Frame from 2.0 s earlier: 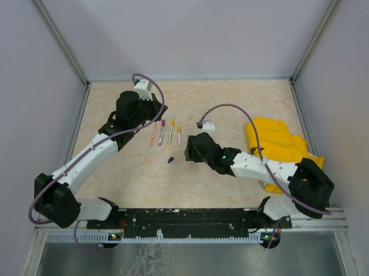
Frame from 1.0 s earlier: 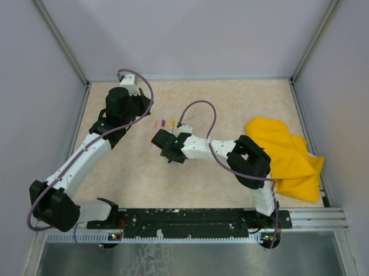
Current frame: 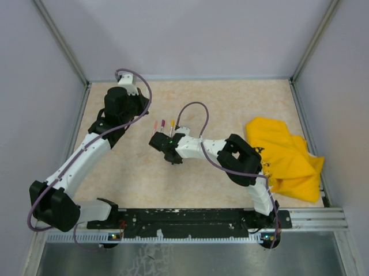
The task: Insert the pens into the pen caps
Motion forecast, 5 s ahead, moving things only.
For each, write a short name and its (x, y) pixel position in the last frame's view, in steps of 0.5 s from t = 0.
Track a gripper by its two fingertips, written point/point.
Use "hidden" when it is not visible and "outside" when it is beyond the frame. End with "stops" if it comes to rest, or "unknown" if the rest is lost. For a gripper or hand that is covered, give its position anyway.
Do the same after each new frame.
blue pen cap: hidden hidden hidden (211, 174) (211, 174) (211, 172) hidden hidden (213, 120) (210, 116) (207, 113)
white pen: hidden hidden hidden hidden hidden hidden hidden (192, 117) (198, 123) stops
robot's left gripper: (148, 100)/(148, 100) (149, 101)/(149, 101) (169, 109)/(169, 109) (171, 109)/(171, 109) (170, 109)/(170, 109) (170, 109)/(170, 109) (174, 111)/(174, 111) (194, 127)/(194, 127) (199, 132)/(199, 132) stops
robot's right gripper: (173, 159)/(176, 160) (190, 165)/(192, 164) (210, 166)/(212, 166) (209, 170)/(213, 169) (209, 173)/(214, 172) (210, 170)/(212, 170) (214, 154)/(215, 154) (221, 137)/(222, 138) (218, 119)/(219, 120) (211, 110)/(212, 110) (210, 108)/(211, 108)

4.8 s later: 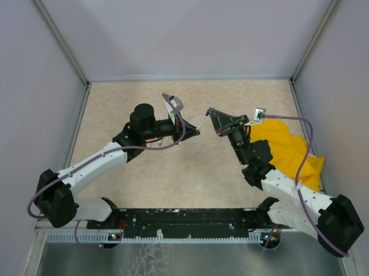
blue pen cap: (208, 113) (207, 114) (207, 114) (206, 114) (206, 115) (205, 116) (203, 119) (201, 125) (200, 127) (201, 120) (201, 118)
white pen: (201, 124) (201, 124) (201, 124) (200, 124) (200, 124) (200, 124) (199, 127) (196, 133) (195, 134) (196, 128) (197, 126)
robot's left gripper: (200, 132)/(200, 132) (200, 132)/(200, 132) (199, 131)/(199, 131) (199, 132)/(199, 132) (199, 132)/(199, 132) (199, 132)/(199, 132) (199, 132)/(199, 132) (196, 138)/(196, 138) (195, 140)/(195, 140) (197, 134)/(197, 134) (197, 133)/(197, 133)
robot's right gripper: (211, 108)/(211, 108) (210, 109)/(211, 109) (209, 109)/(210, 109) (209, 111)/(209, 111) (208, 111)/(209, 111) (206, 112)/(207, 112) (206, 114)/(206, 114) (202, 121)/(202, 121) (201, 124)/(202, 124) (196, 133)/(200, 132) (217, 115)/(224, 117)

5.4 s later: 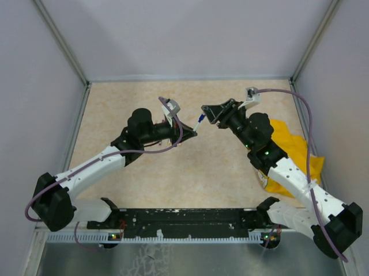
blue pen cap: (201, 118) (201, 119) (201, 120) (202, 125) (203, 131) (205, 112) (199, 112) hidden hidden hidden hidden
white pen: (197, 126) (197, 127) (197, 128) (198, 133) (199, 138) (202, 122) (196, 121) hidden hidden hidden (188, 135)
robot's left gripper: (197, 133)/(197, 133) (197, 134)/(197, 134) (197, 133)/(197, 133) (198, 135)/(198, 135) (197, 145)/(197, 145) (203, 129)/(203, 129) (198, 128)/(198, 128) (193, 133)/(193, 133) (189, 132)/(189, 132) (188, 135)/(188, 135) (188, 139)/(188, 139)
robot's right gripper: (204, 106)/(210, 107) (200, 111)/(201, 112) (200, 113)/(201, 113) (199, 117)/(200, 117) (199, 128)/(200, 128) (200, 121)/(205, 120) (216, 131)/(223, 128) (223, 146)/(230, 146) (227, 149)/(235, 149) (227, 154)/(235, 153) (227, 154)/(234, 154)

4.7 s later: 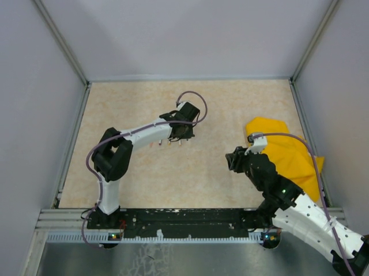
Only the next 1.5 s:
robot's left gripper: (188, 136)/(188, 136) (188, 139)/(188, 139) (188, 138)/(192, 138) (188, 131)/(194, 132)
robot's right gripper: (227, 154)/(234, 154) (227, 154)/(234, 154) (226, 155)/(234, 154) (219, 153)/(232, 151)

